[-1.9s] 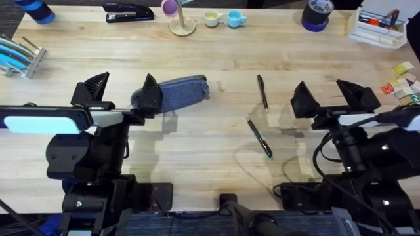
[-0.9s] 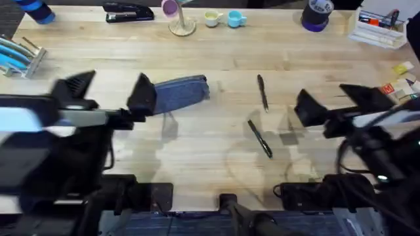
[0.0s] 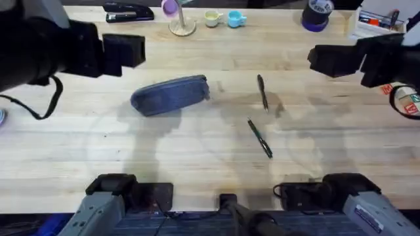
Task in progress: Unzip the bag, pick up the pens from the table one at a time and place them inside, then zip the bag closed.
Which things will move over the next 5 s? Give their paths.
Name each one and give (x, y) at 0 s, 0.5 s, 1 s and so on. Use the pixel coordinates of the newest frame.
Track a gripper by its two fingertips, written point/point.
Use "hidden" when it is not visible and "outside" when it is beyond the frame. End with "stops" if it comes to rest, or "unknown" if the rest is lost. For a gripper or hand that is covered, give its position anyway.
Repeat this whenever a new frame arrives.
robot's left gripper: (80, 34)/(131, 42) (72, 51)/(122, 64) (87, 66)/(120, 87) (106, 79)/(127, 97) (113, 73)/(125, 102) (115, 75)/(126, 104) (133, 82)/(141, 104) (142, 82)/(148, 100) (150, 92)/(150, 92) stops
robot's right gripper: (312, 50)/(351, 44) (312, 50)/(350, 44) (312, 50)/(350, 44) (312, 50)/(350, 44) (312, 50)/(350, 44) (312, 51)/(350, 46) (312, 51)/(350, 46) (312, 51)/(350, 46) (305, 53)/(340, 46) (271, 60)/(290, 50) (243, 81)/(256, 59)

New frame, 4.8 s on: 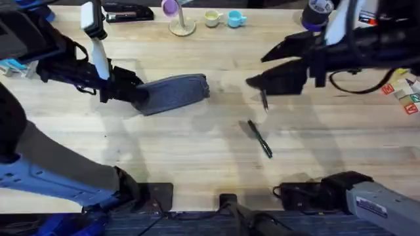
robot's right gripper: (248, 75)/(262, 56) (242, 81)/(255, 60) (237, 80)/(252, 67) (222, 84)/(242, 74) (208, 88)/(227, 76) (198, 82)/(218, 70) (195, 86)/(215, 77) (195, 83)/(208, 78) (201, 80)/(203, 79) (202, 79)/(202, 79) (201, 73)/(201, 73)

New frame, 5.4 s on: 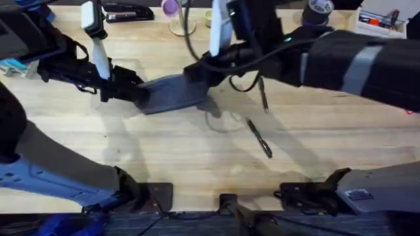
robot's left gripper: (150, 91)/(150, 91) (150, 92)/(150, 92) (150, 92)/(150, 92) (150, 92)/(150, 92) (150, 92)/(150, 92) (150, 92)/(150, 92) (148, 81)/(153, 103) (142, 73)/(147, 95) (132, 62)/(137, 88) (123, 63)/(133, 92) (123, 63)/(133, 92)
robot's right gripper: (184, 72)/(184, 72) (158, 82)/(158, 82) (140, 87)/(140, 87) (136, 90)/(147, 82) (159, 82)/(182, 60) (211, 56)/(238, 39) (217, 54)/(245, 39) (216, 52)/(244, 39) (207, 60)/(232, 42) (188, 62)/(199, 39) (184, 50)/(184, 50)

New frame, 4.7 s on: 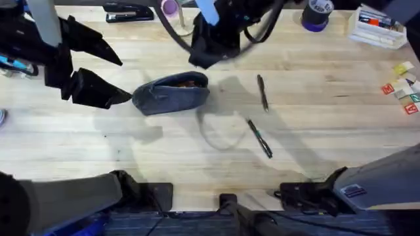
robot's right gripper: (188, 57)/(188, 52) (180, 52)/(180, 52) (172, 82)/(172, 82) (165, 82)/(164, 82) (166, 87)/(165, 81) (168, 99)/(164, 70) (171, 93)/(172, 62) (197, 82)/(203, 48) (246, 53)/(268, 27) (272, 64)/(302, 49) (267, 76)/(298, 76)

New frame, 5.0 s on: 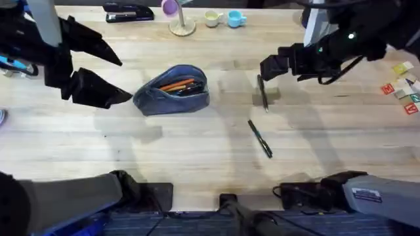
black pen: (262, 92) (262, 92) (262, 92) (262, 92) (256, 81) (247, 63) (225, 60) (204, 70) (188, 79) hidden hidden
robot's right gripper: (267, 76)/(298, 76) (260, 75)/(288, 77) (248, 81)/(274, 82) (259, 83)/(268, 82) (260, 81)/(260, 81) (250, 45)/(250, 45) (217, 48)/(217, 48) (191, 69)/(191, 68) (173, 81)/(173, 80) (166, 89)/(166, 89) (171, 104)/(162, 73)

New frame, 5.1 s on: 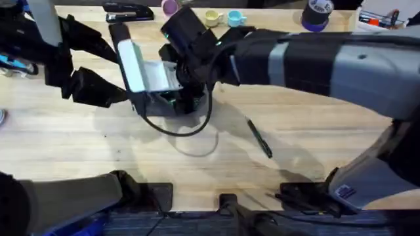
robot's right gripper: (171, 102)/(164, 71) (182, 84)/(189, 44) (224, 105)/(243, 65) (252, 121)/(280, 90) (244, 127)/(270, 101) (251, 138)/(275, 120) (243, 133)/(266, 117) (242, 133)/(266, 118) (243, 137)/(268, 124) (248, 133)/(263, 127) (253, 132)/(253, 132)

